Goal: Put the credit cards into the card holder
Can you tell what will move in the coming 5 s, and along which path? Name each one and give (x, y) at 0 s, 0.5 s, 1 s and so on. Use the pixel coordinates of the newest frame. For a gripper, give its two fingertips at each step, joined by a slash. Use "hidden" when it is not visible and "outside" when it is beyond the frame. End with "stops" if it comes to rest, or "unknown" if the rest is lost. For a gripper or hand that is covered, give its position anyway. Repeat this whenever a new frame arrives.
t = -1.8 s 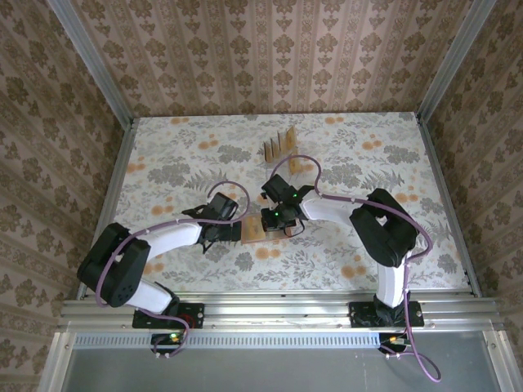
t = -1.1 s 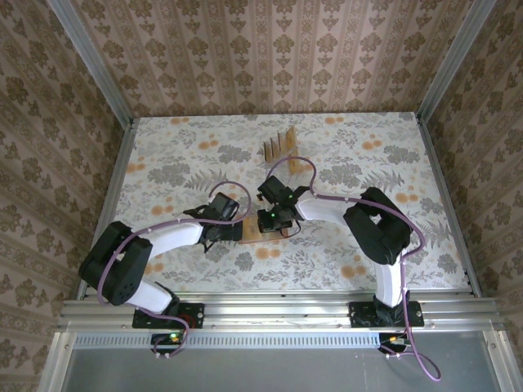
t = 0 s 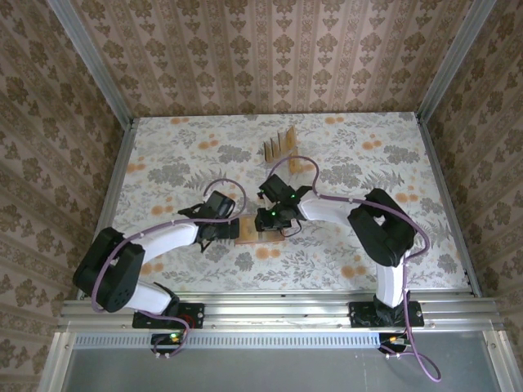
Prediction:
robot's left gripper: (203, 227)/(231, 227) (208, 220)/(236, 219) (219, 217)/(245, 216) (227, 218)/(253, 216) (230, 221)/(255, 219) (234, 218)/(259, 216) (243, 211)/(266, 209) (250, 209)/(273, 207) (257, 200)/(279, 198) (250, 208)/(274, 206) (234, 207)/(258, 204)
robot's right gripper: (259, 227)/(263, 227) (272, 224)/(290, 222) (279, 227)/(301, 225) (278, 230)/(300, 225) (278, 230)/(299, 225) (278, 230)/(299, 226) (278, 230)/(299, 226) (276, 228)/(297, 224) (289, 213)/(311, 211) (295, 216)/(316, 217) (287, 231)/(303, 231)

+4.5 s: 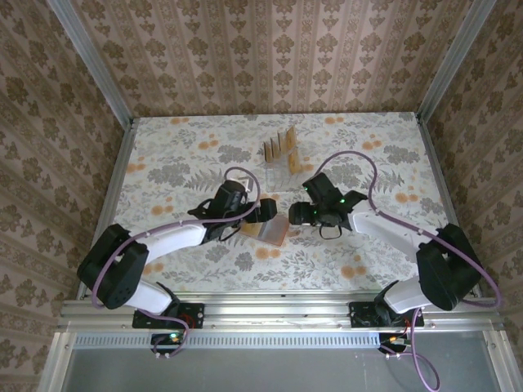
pink leather card holder: (265, 227) (262, 227) (262, 228) (265, 226) (269, 227) (274, 228) (277, 229) (275, 231) (273, 232) stops
robot's left gripper: (250, 208)/(273, 206) (234, 207)/(258, 204) (239, 216)/(263, 214) (246, 217)/(269, 215) (262, 213)/(283, 212) (272, 217)/(294, 217) (278, 223)/(300, 223) (272, 230)/(298, 231) (267, 231)/(294, 229) (258, 219)/(284, 214) (229, 210)/(254, 202)
robot's right gripper: (294, 216)/(316, 217) (287, 231)/(302, 231) (293, 233)/(297, 233) (294, 231)/(295, 231) (294, 230)/(295, 231) (295, 218)/(308, 220) (315, 203)/(329, 208) (317, 209)/(331, 213) (314, 211)/(328, 215) (298, 227)/(304, 228) (277, 229)/(278, 229)

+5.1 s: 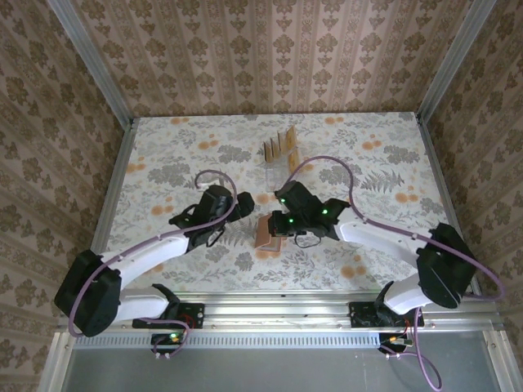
robot's left gripper: (223, 209)/(248, 199) (217, 213)/(243, 206) (232, 210)/(258, 209) (240, 219)/(266, 223) (238, 221)/(264, 224) (238, 221)/(264, 224) (234, 220)/(261, 223) stops
robot's right gripper: (270, 227)/(271, 227) (270, 238)/(270, 238) (273, 243)/(273, 243) (273, 243)/(273, 243) (275, 240)/(275, 240) (276, 245)/(277, 245) (274, 244)/(275, 244) (273, 243)/(276, 243) (281, 220)/(289, 220) (286, 228)/(291, 228) (283, 228)/(291, 228)

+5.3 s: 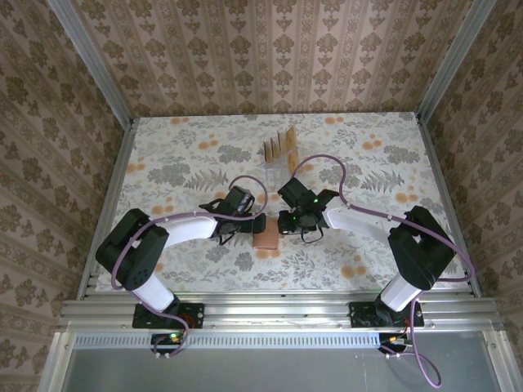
robot's left gripper: (232, 220)/(259, 222) (232, 220)/(259, 222) (232, 220)/(259, 222) (232, 220)/(259, 222) (233, 220)/(259, 222) (232, 220)/(259, 222) (232, 220)/(258, 219) (231, 220)/(258, 220) (231, 220)/(257, 219) (222, 223)/(248, 221) (218, 232)/(245, 230)
robot's right gripper: (283, 228)/(290, 228) (286, 230)/(288, 230) (285, 230)/(286, 230) (275, 229)/(275, 229) (271, 228)/(271, 228) (269, 228)/(270, 228) (268, 228)/(269, 228) (269, 228)/(270, 228) (270, 229)/(271, 229) (259, 231)/(260, 231) (259, 231)/(260, 231)

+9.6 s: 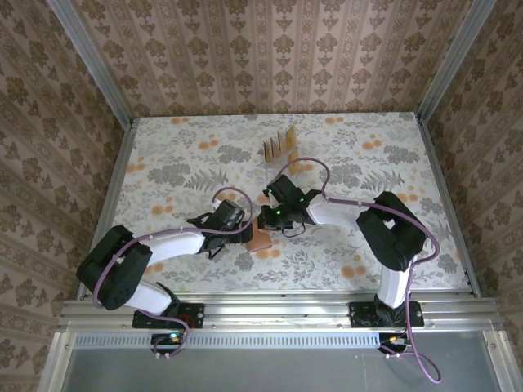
robot's left gripper: (218, 232)/(245, 231) (218, 232)/(245, 231) (218, 232)/(245, 231) (218, 232)/(245, 231) (218, 232)/(245, 231) (218, 232)/(245, 231) (218, 232)/(245, 231) (218, 232)/(245, 231) (218, 232)/(245, 231) (218, 231)/(246, 230) (202, 186)/(230, 183)
robot's right gripper: (259, 226)/(260, 226) (259, 228)/(259, 228) (258, 229)/(258, 229) (258, 229)/(259, 229) (258, 230)/(259, 230) (256, 230)/(256, 230) (258, 231)/(258, 231) (258, 231)/(258, 231) (258, 232)/(259, 232) (255, 231)/(261, 231) (260, 183)/(284, 186)

